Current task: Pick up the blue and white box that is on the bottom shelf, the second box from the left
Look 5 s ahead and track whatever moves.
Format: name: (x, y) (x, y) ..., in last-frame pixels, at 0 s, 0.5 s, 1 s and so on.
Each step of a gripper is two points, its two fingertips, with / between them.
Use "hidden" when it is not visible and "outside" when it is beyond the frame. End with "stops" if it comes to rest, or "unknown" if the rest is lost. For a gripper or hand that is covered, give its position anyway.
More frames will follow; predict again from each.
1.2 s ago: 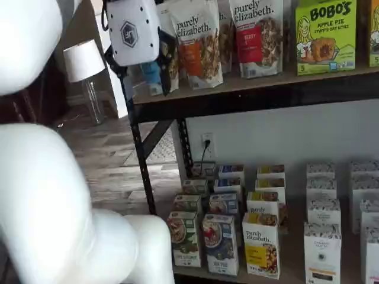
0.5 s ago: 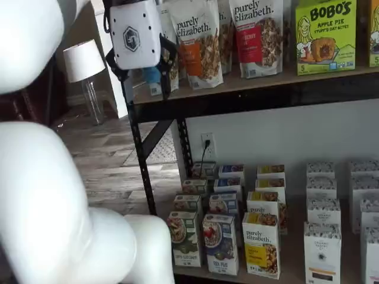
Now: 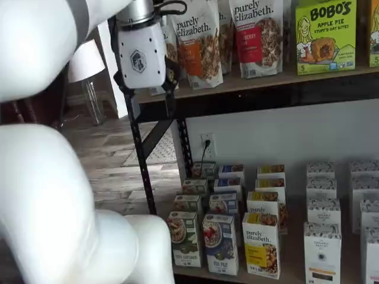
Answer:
gripper: (137, 112)/(169, 111) (146, 131)/(177, 129) (152, 150)/(181, 151) (154, 165)/(182, 166) (160, 178)/(186, 179) (164, 188)/(190, 189) (167, 194)/(192, 195) (169, 200)/(193, 201) (173, 206)/(197, 207) (179, 211)/(203, 211) (187, 213)/(210, 213)

